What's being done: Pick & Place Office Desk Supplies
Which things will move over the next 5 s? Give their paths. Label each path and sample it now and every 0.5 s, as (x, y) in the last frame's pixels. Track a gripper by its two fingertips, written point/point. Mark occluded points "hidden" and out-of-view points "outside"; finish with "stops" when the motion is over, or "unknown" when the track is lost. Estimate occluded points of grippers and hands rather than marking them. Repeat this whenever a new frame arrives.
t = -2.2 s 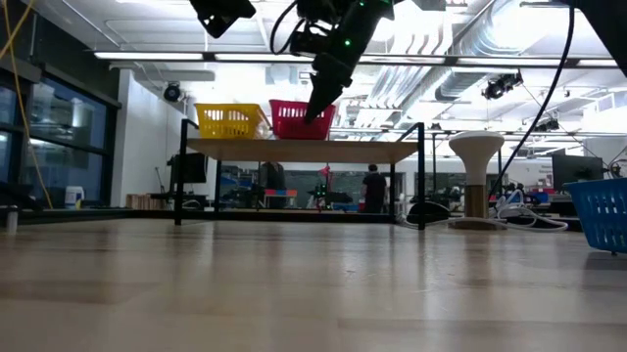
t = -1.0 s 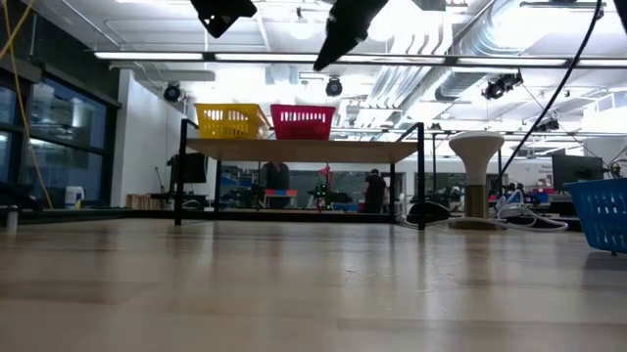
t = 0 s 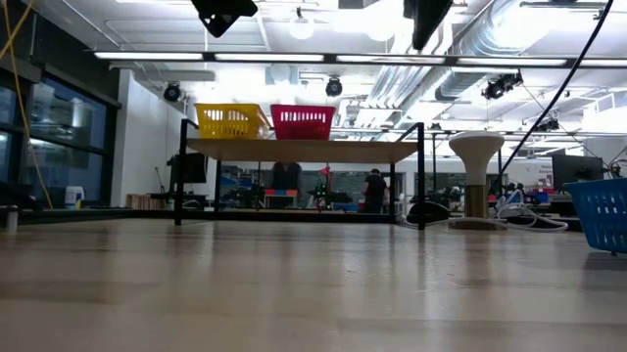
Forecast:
blue plastic basket: (621, 215) (621, 215) (621, 215) (621, 215) (621, 215) (621, 215) (622, 215) (623, 211) (613, 151) (570, 88) (463, 76)
robot's right gripper: (422, 48)/(420, 53) (513, 38)/(508, 47) outside outside outside outside outside outside outside outside (501, 67)/(500, 68)

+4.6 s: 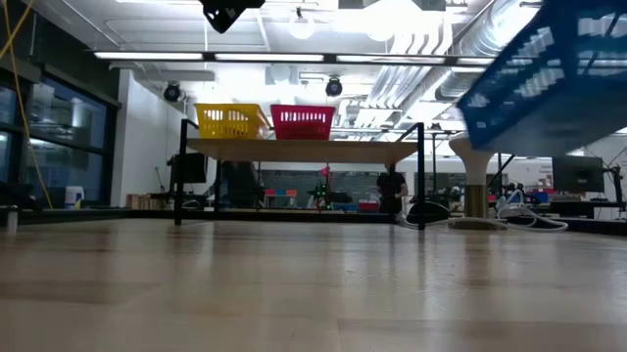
blue plastic basket: (558, 80) (439, 75) (401, 72) (385, 87) (375, 107) (369, 119) stops
robot's right gripper: outside (470, 64)/(470, 64) (411, 60)/(411, 60) (392, 93)/(392, 93) (376, 105)/(376, 106) (375, 121)/(375, 121) (376, 121)/(375, 121) (376, 109)/(375, 109) (373, 82)/(373, 83) (384, 67)/(383, 70) (412, 78)/(413, 81)

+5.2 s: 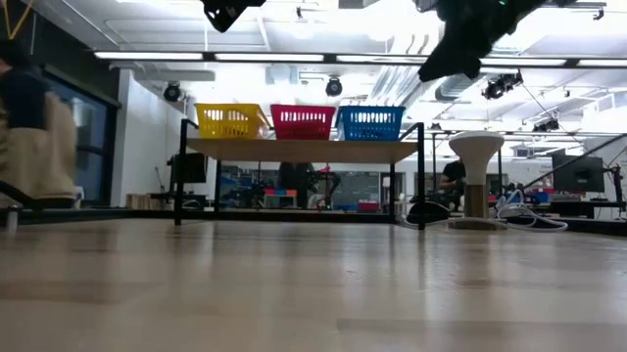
robot's left gripper: outside outside outside outside outside outside outside outside outside (234, 12)/(227, 1) (200, 30)/(191, 22)
robot's right gripper: (418, 76)/(419, 80) (435, 67)/(435, 73) (459, 75)/(458, 80) (469, 91)/(468, 96) (473, 108)/(473, 112) stops

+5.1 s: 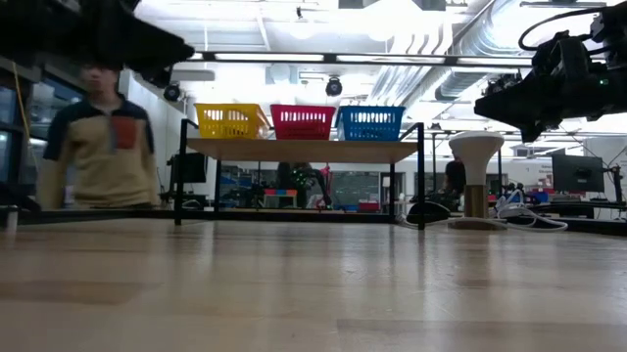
robot's left gripper: (195, 39)/(186, 32) (186, 68)/(179, 62) (176, 76)/(169, 71) (170, 87)/(164, 83) (166, 99)/(160, 94) (166, 109)/(161, 105) stops

